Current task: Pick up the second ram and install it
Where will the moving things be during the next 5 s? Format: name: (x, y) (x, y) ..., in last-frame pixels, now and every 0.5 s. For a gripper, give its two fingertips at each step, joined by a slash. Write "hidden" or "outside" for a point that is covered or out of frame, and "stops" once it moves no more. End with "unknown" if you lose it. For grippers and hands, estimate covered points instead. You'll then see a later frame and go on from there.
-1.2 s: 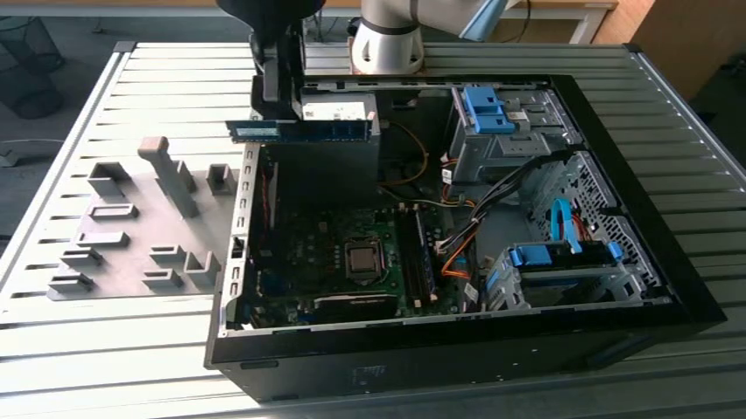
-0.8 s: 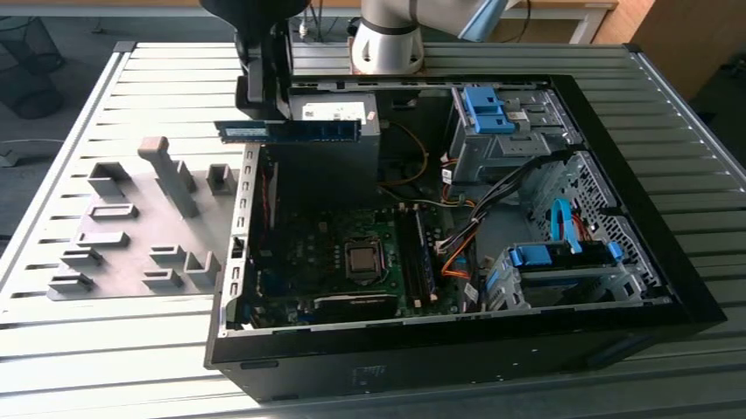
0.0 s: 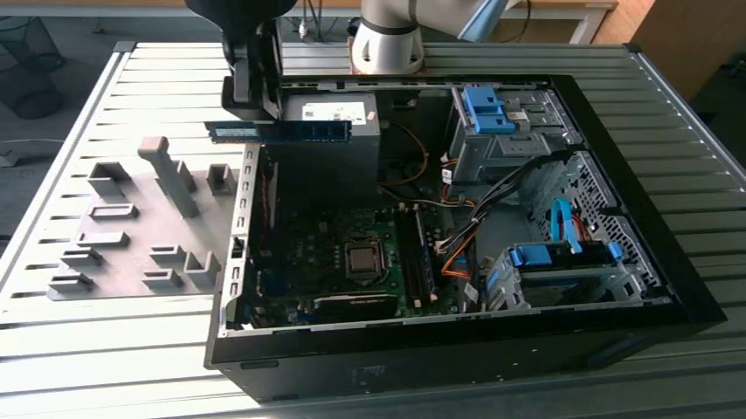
blue RAM stick: (279, 132) (279, 132) (280, 132) (281, 132) (282, 132) (288, 132) (288, 132) (288, 132) (289, 132) stops
gripper: (271, 141)/(270, 144) (273, 141)/(273, 144) (275, 141)/(274, 144) (275, 141)/(275, 144) (275, 141)/(275, 144) (280, 141)/(279, 144) (280, 141)/(280, 144) (280, 141)/(280, 144) (282, 140)/(281, 143) stops

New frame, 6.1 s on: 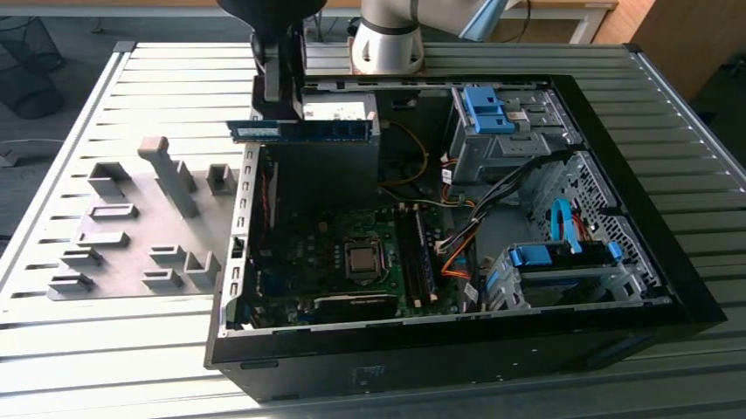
blue RAM stick: (300, 132) (302, 132) (304, 132) (306, 132) (308, 132) (315, 132) (319, 132) (319, 132) (320, 131) (324, 131) (333, 130)
gripper: (292, 140)/(292, 143) (295, 140)/(295, 143) (295, 140)/(295, 143) (295, 140)/(295, 143) (300, 140)/(300, 143) (308, 140)/(308, 143) (311, 139)/(311, 142) (312, 139)/(311, 142) (312, 139)/(312, 142) (316, 139)/(316, 142) (327, 139)/(327, 142)

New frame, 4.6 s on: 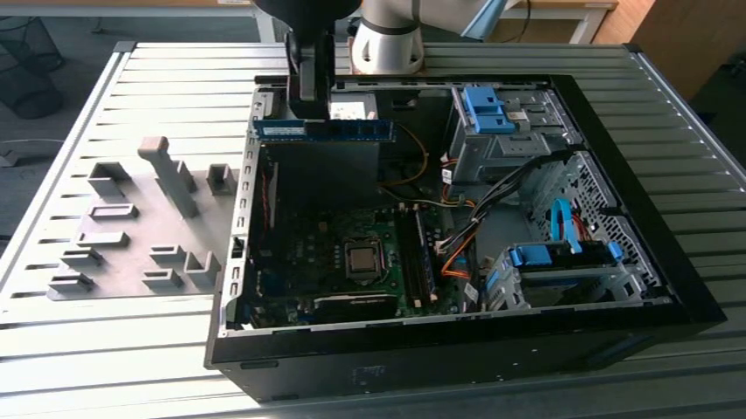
blue RAM stick: (325, 130) (335, 130) (344, 130) (353, 130) (361, 130) (368, 129) (375, 129) (381, 129) (387, 129) stops
gripper: (318, 139)/(318, 142) (329, 139)/(329, 142) (338, 138)/(338, 141) (345, 138)/(345, 141) (352, 138)/(352, 141) (360, 138)/(360, 141) (367, 137)/(367, 140) (374, 137)/(374, 140) (380, 137)/(380, 140) stops

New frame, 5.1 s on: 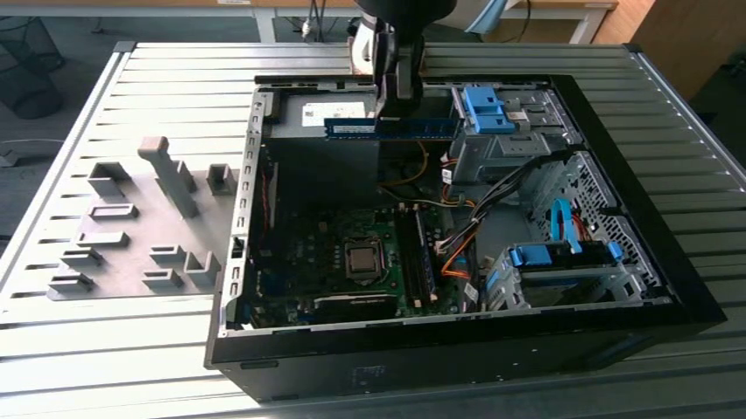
blue RAM stick: (390, 129) (390, 129) (392, 130) (392, 131) (393, 132) (398, 132) (405, 132) stops
gripper: (384, 137)/(384, 140) (384, 137)/(384, 140) (384, 137)/(385, 140) (385, 139)/(385, 142) (385, 140)/(386, 142) (389, 140)/(390, 142) (401, 139)/(402, 142) stops

